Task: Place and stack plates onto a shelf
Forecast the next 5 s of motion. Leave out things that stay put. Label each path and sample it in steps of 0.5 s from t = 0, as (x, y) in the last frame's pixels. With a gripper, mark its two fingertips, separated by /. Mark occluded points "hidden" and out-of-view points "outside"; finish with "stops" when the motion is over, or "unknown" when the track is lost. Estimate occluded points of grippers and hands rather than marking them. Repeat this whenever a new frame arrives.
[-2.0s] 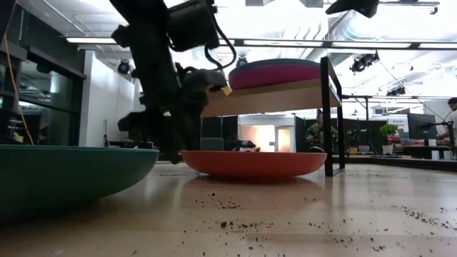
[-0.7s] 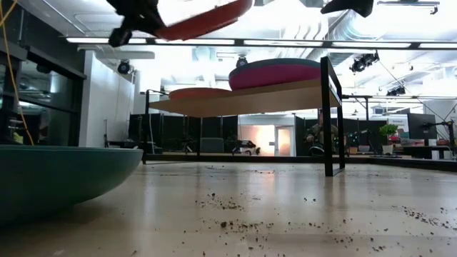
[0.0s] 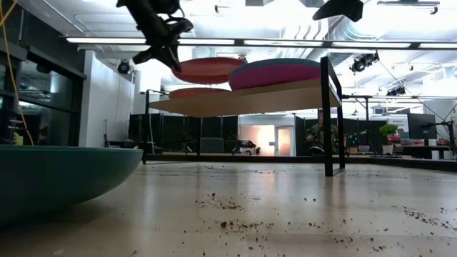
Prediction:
orange plate: (210, 71) (204, 81) (205, 79) (205, 77) (203, 83) (202, 89) stops
robot's left gripper: (179, 63)/(179, 63) (178, 72)/(178, 72) (176, 73)/(178, 71) (179, 55)/(187, 49) (173, 64)/(182, 60) (180, 56)/(188, 53) (162, 47)/(170, 40) (174, 66)/(174, 66) (178, 75)/(178, 75) (178, 84)/(178, 84) (176, 77)/(176, 77)
robot's right gripper: outside/(311, 18) outside/(311, 18) outside/(311, 19) outside/(307, 15) outside/(304, 12) outside/(297, 18) outside/(297, 14) outside/(297, 16) outside/(295, 13) stops

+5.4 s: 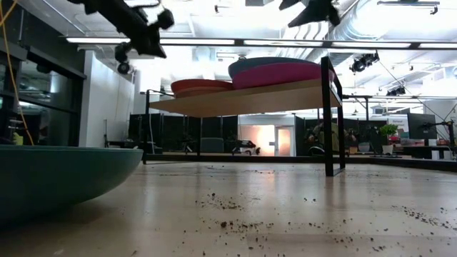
robot's left gripper: (166, 47)/(166, 47) (177, 19)/(177, 19) outside outside outside outside outside stops
robot's right gripper: (278, 13)/(287, 26) (233, 47)/(233, 47) (234, 76)/(234, 76) (244, 82)/(244, 82) (232, 77)/(232, 77) (237, 80)/(237, 80) (296, 25)/(296, 25) (403, 2)/(403, 2) outside outside outside

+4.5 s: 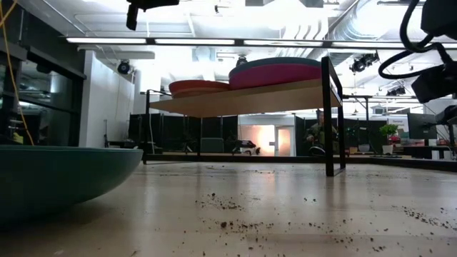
beige plate: hidden hidden hidden hidden (274, 40) (272, 60) (280, 64) hidden hidden hidden hidden
robot's left gripper: outside outside outside outside outside outside outside outside outside outside (173, 19)/(163, 6)
robot's right gripper: outside outside outside outside (297, 38)/(297, 38) (297, 68)/(297, 68) (295, 66)/(299, 71) (301, 41)/(305, 53) outside/(308, 15) outside/(301, 4) outside/(302, 7)

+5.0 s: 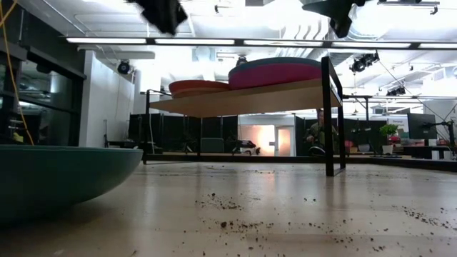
dark green plate: (54, 178) (54, 178) (54, 177) (74, 92) (195, 9) (215, 43) (212, 63) (211, 67) (209, 73) (207, 80) (207, 84)
robot's left gripper: (173, 19)/(163, 6) (122, 106)/(89, 91) (113, 159)/(78, 152) (105, 128)/(104, 127) (198, 7)/(198, 7) (187, 42)/(187, 42) (184, 57)/(184, 57) (187, 57)/(187, 57) (170, 57)/(170, 57) (178, 72)/(178, 72) (175, 73)/(180, 71)
robot's right gripper: outside/(302, 7) outside/(304, 12) outside/(306, 19) (308, 0)/(307, 20) (307, 5)/(307, 24) (306, 7)/(306, 26) (307, 11)/(308, 29) (307, 12)/(308, 30) (307, 13)/(307, 31) (302, 23)/(304, 39) (302, 23)/(304, 40)

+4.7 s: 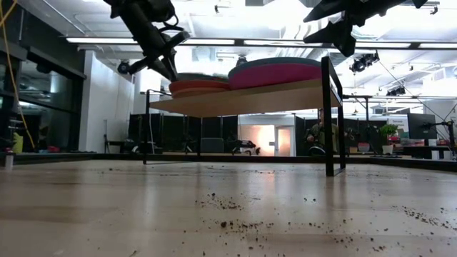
robot's left gripper: (176, 73)/(177, 72) (180, 70)/(186, 66) (182, 58)/(189, 52) (189, 57)/(190, 56) (188, 66)/(189, 66) (186, 75)/(186, 75) (187, 75)/(187, 75) outside outside outside (128, 16)/(128, 16)
robot's right gripper: (302, 23)/(304, 40) (302, 23)/(304, 40) (302, 23)/(304, 40) (302, 24)/(304, 41) (302, 25)/(304, 42) (302, 25)/(304, 42) (302, 25)/(304, 42) outside/(293, 12) outside/(293, 11) outside/(294, 14) outside/(295, 18)

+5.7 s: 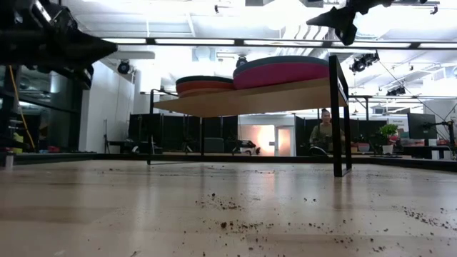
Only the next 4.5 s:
robot's left gripper: (117, 35)/(117, 35) (108, 39)/(108, 39) stops
robot's right gripper: (306, 2)/(306, 21) (309, 4)/(309, 22) (346, 30)/(345, 32) (360, 22)/(360, 22) (365, 36)/(365, 36) (365, 49)/(365, 49) (365, 57)/(365, 57) stops

